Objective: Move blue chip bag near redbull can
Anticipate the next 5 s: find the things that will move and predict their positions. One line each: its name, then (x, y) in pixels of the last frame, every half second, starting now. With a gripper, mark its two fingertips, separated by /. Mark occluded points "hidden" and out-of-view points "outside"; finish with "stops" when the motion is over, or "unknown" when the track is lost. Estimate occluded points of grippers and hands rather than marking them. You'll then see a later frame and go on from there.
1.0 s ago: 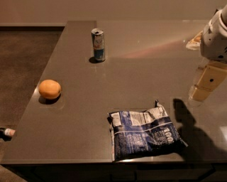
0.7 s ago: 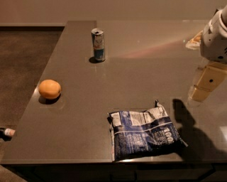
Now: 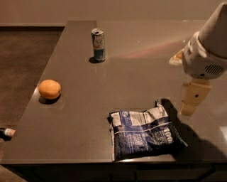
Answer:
blue chip bag: (144, 132) (144, 132) (144, 132) (144, 132) (144, 126) (144, 118) (142, 98) (134, 72) (121, 63) (117, 62) (113, 61)
robot gripper: (183, 118)/(170, 63) (178, 128)/(161, 73) (175, 141)/(153, 87) (174, 144)/(153, 96) (169, 134)/(155, 100) (164, 118)/(157, 102) (159, 96)/(156, 87) (150, 70)/(148, 62) (135, 59)/(133, 52) (131, 58)/(129, 51) (127, 57)/(125, 50)

